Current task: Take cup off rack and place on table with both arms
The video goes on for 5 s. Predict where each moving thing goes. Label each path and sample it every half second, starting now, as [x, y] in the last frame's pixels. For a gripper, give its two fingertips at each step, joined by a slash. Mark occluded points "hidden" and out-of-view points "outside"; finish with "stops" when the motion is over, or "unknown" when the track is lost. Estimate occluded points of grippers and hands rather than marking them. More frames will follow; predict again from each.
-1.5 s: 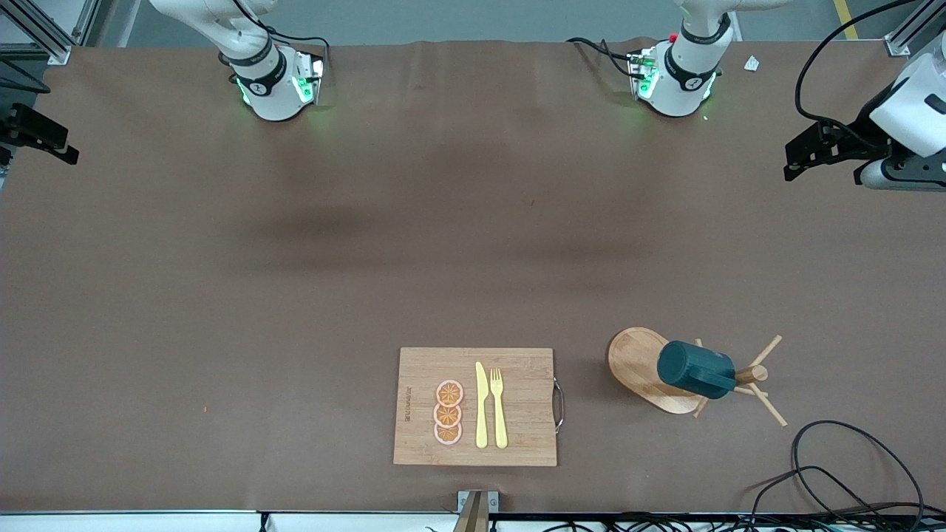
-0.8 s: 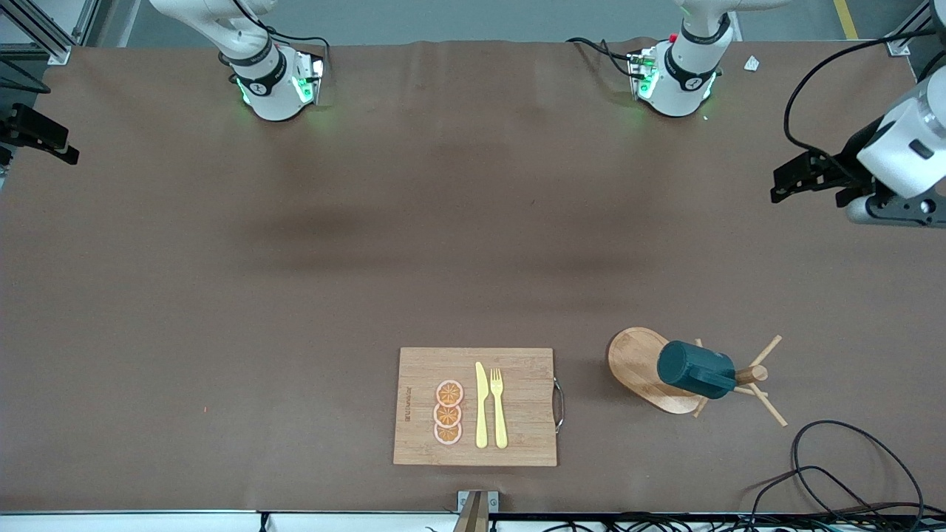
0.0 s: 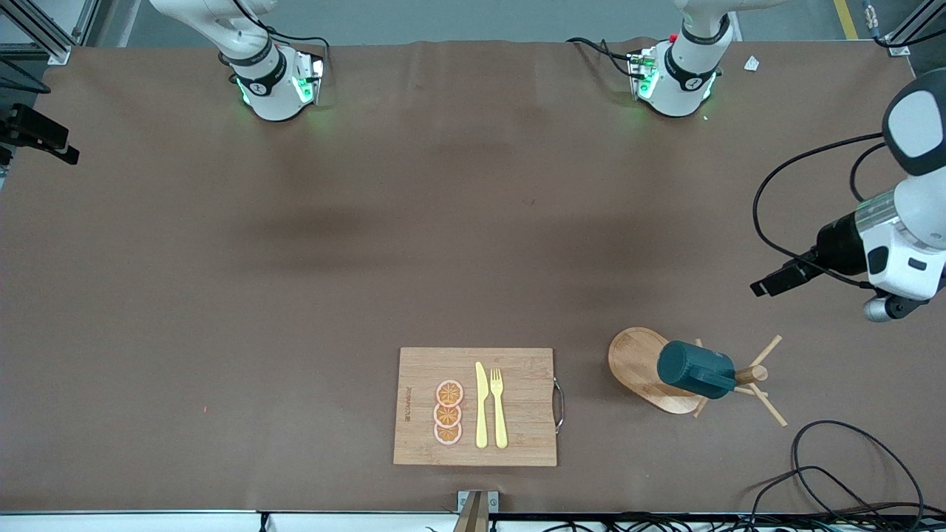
dark teal cup: [695, 369] [695, 369] [695, 369] [695, 369] [695, 369] [695, 369] [689, 369] [678, 368] [668, 367] [610, 344] [543, 316]
robot's left gripper: [755, 291]/[790, 269] [733, 325]/[745, 289] [728, 350]/[724, 312] [720, 365]/[712, 327] [712, 377]/[700, 338] [714, 385]/[699, 346] [703, 389]/[690, 350] [695, 389]/[685, 354] [679, 389]/[669, 354] [608, 364]/[606, 331] [526, 327]/[546, 303]

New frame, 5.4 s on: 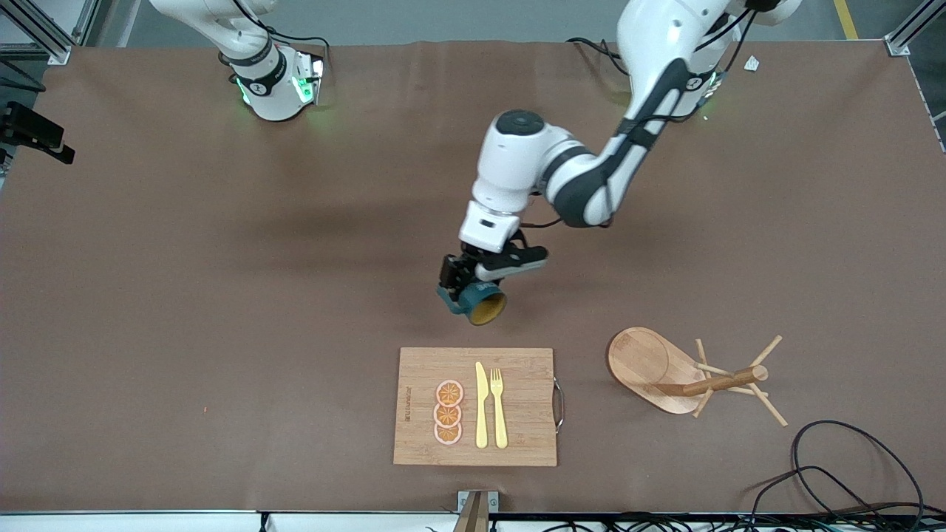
dark teal cup: [473, 300] [424, 287] [395, 262] [396, 252] stops
robot's left gripper: [454, 298]/[489, 289] [407, 282]/[443, 291] [385, 258]/[416, 269] [382, 253]/[413, 263] [383, 248]/[417, 259] [376, 216]/[412, 222] [379, 200]/[417, 195] [402, 201]/[443, 184] [498, 271]/[539, 244] [607, 314]/[650, 284] [705, 306]/[760, 284]
robot's right gripper: [6, 158]/[70, 158] [4, 164]/[68, 164] [8, 190]/[72, 191] [8, 207]/[71, 209] [45, 233]/[102, 235] [96, 248]/[147, 254] [170, 253]/[214, 267] [231, 261]/[271, 275] [305, 254]/[344, 265] [350, 246]/[389, 250] [354, 251]/[393, 248]

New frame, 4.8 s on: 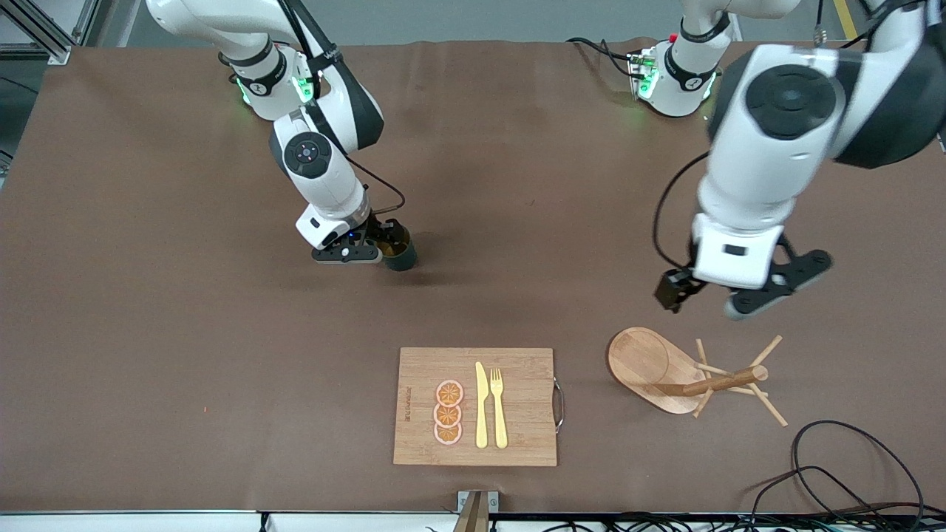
dark teal cup: [393, 247] [393, 247] [365, 257] [336, 267] [274, 273] [225, 273] stops
robot's left gripper: [674, 308]/[723, 281] [708, 294]/[767, 278] [771, 243]/[836, 234] [786, 191]/[850, 191] [784, 178]/[848, 179] [789, 178]/[853, 180] [801, 178]/[866, 181] stops
robot's right gripper: [354, 247]/[394, 246] [357, 254]/[387, 249] [371, 253]/[373, 252] [345, 265]/[347, 264] [238, 285]/[241, 284] [197, 282]/[200, 280] [201, 280]/[204, 278] [181, 281]/[208, 264] [138, 275]/[180, 260] [112, 256]/[158, 248] [90, 225]/[142, 220]

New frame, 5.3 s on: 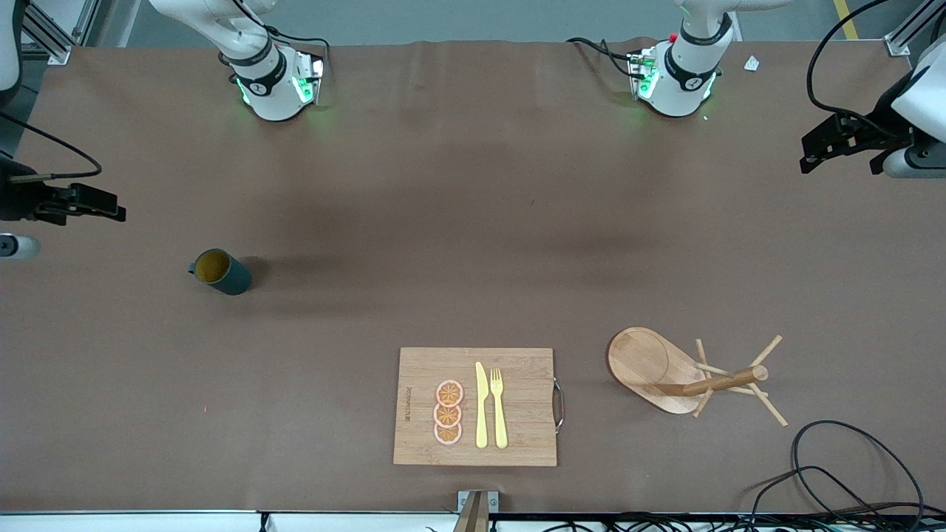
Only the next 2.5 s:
robot's right gripper: [67, 219]/[122, 215] [23, 209]/[82, 208] [10, 209]/[69, 208] [7, 197]/[66, 196] [8, 186]/[67, 183] [7, 175]/[71, 169]

